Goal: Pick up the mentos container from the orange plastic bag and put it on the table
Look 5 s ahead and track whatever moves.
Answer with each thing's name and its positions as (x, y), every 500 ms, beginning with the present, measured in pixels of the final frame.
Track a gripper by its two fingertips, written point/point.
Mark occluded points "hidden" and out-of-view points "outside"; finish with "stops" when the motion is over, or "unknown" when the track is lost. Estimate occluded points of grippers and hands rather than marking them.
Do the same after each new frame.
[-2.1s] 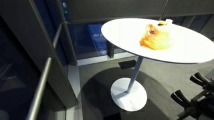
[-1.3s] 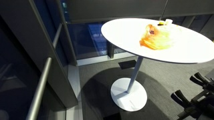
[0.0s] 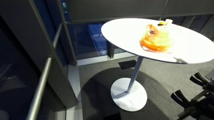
blue and white mentos container: (154, 33) (154, 33) (154, 33) (154, 33) (154, 33) (154, 33) (154, 33) (154, 33) (153, 29) (157, 24) (164, 18)
gripper: outside outside (174, 12)/(165, 12) (170, 21)/(161, 21) (169, 21)/(159, 22) (166, 24)/(157, 25) (162, 28)/(154, 29) (160, 31)/(154, 32) (158, 30)/(154, 31) (160, 21)/(156, 22) (169, 13)/(165, 13)

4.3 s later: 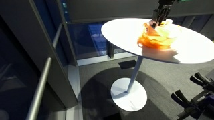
blue and white mentos container: (153, 26) (161, 21) (168, 15) (174, 12) (177, 14) (180, 17) (178, 19) (176, 22) (175, 26) (175, 29) (175, 29)
gripper: (158, 26)/(154, 27) (165, 15)/(161, 16) (175, 11)/(170, 11) (183, 10)/(178, 11) (187, 12)/(182, 13) (188, 15)/(182, 16) (185, 19)/(179, 19) (181, 22)/(176, 22) (180, 25)/(174, 25) (179, 27)/(173, 27) (179, 27)/(172, 27)

